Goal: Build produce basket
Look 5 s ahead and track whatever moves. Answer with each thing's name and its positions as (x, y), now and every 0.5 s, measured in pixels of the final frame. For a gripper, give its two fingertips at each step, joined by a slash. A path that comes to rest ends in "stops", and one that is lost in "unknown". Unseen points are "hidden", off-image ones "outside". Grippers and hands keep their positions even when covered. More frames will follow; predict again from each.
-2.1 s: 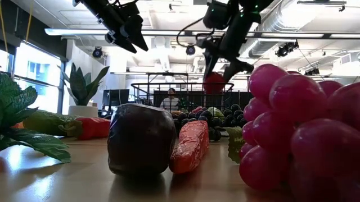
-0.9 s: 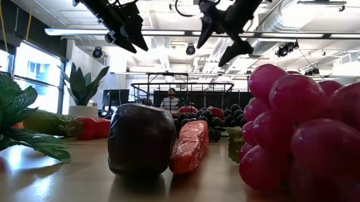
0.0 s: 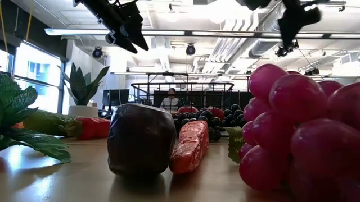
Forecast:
green lime: hidden hidden hidden hidden hidden hidden (344, 89) (231, 45) (185, 51) (191, 66) (196, 78)
robot's left gripper: (138, 52)/(148, 50) (148, 50)/(155, 34) (147, 46)/(156, 25) (138, 46)/(148, 22) (119, 55)/(132, 34) (111, 59)/(123, 41) (114, 58)/(125, 45) (116, 57)/(128, 46) (117, 56)/(127, 45) (117, 55)/(129, 46) (123, 47)/(138, 41)
robot's right gripper: (265, 9)/(285, 43) outside/(346, 36) outside outside outside outside (358, 86)/(352, 93) (225, 41)/(233, 54) (181, 47)/(189, 56) (185, 63)/(192, 69) (191, 79)/(198, 84)

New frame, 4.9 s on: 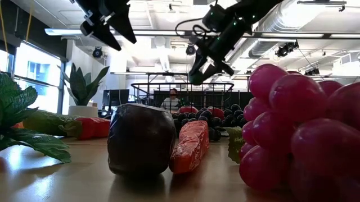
robot's left gripper: (121, 49)/(135, 43) (124, 48)/(139, 44) (124, 48)/(139, 44) (123, 49)/(139, 45) (125, 52)/(139, 45) (121, 54)/(128, 42) (116, 47)/(116, 31) (114, 44)/(110, 27) (109, 46)/(103, 25) stops
robot's right gripper: (191, 75)/(198, 81) (191, 80)/(198, 85) (191, 80)/(199, 85) (190, 79)/(202, 86) (200, 59)/(211, 69) (208, 53)/(221, 65) (221, 48)/(236, 61) (270, 41)/(281, 56) outside/(358, 50) outside outside

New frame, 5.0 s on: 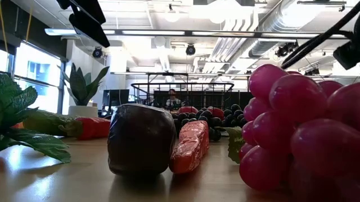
yellow-orange fruit: hidden hidden hidden hidden (228, 37) (198, 38) (193, 52) (190, 75) (189, 98) (191, 109) (192, 110)
robot's left gripper: (108, 46)/(104, 24) (108, 46)/(104, 24) (113, 45)/(112, 27) (119, 41)/(122, 31) (121, 45)/(128, 37) (122, 50)/(133, 45) (128, 50)/(143, 45) (125, 53)/(142, 49) stops
robot's right gripper: outside outside outside (321, 54)/(322, 68) (215, 35)/(222, 46) (190, 40)/(196, 47) (190, 48)/(195, 51) (183, 80)/(187, 82) (184, 98)/(189, 99) (187, 99)/(193, 99) (188, 85)/(196, 88)

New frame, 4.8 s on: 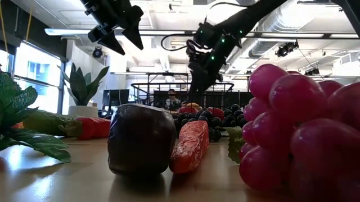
robot's left gripper: (125, 54)/(142, 49) (128, 54)/(143, 50) (128, 53)/(137, 45) (117, 46)/(114, 30) (86, 32)/outside (11, 14)/outside outside outside outside outside outside
robot's right gripper: (190, 94)/(197, 95) (187, 80)/(196, 83) (191, 67)/(202, 73) (203, 59)/(217, 66) (239, 53)/(253, 60) (281, 50)/(287, 55) (295, 45)/(299, 52) stops

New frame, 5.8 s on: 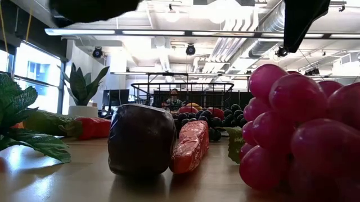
dark green cucumber: (97, 7) (134, 28) (156, 44) (155, 57) (160, 84) (165, 106) stops
robot's left gripper: (111, 18)/(112, 7) (149, 42)/(153, 38) (158, 49)/(162, 46) (155, 62)/(160, 59) (158, 83)/(163, 81) (153, 89)/(163, 85) (163, 74)/(172, 69) (169, 67)/(177, 61) (174, 63)/(182, 55) (177, 59)/(184, 52) (178, 58)/(185, 50)
robot's right gripper: (288, 48)/(291, 52) (274, 50)/(283, 53) (261, 55)/(275, 58) (254, 58)/(272, 60) (250, 60)/(269, 62) (256, 61)/(275, 62) (281, 60)/(297, 56) (321, 57)/(337, 55) outside outside outside

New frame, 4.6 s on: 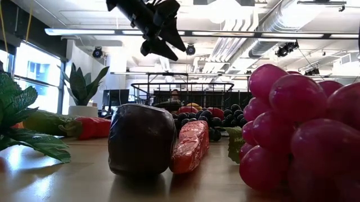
dark round fruit: hidden hidden hidden hidden hidden hidden hidden hidden (248, 53) (230, 63) (212, 72)
robot's left gripper: (177, 59)/(185, 51) (178, 58)/(186, 50) (178, 58)/(186, 50) (178, 58)/(186, 50) (178, 58)/(185, 50) (178, 58)/(185, 50) (173, 51)/(180, 43) (154, 41)/(158, 35) (142, 28)/(145, 20) (138, 28)/(143, 19) (137, 29)/(143, 19)
robot's right gripper: outside outside outside outside outside outside outside (312, 51)/(326, 58) (235, 43)/(245, 50) (205, 44)/(212, 49) (207, 66)/(212, 69)

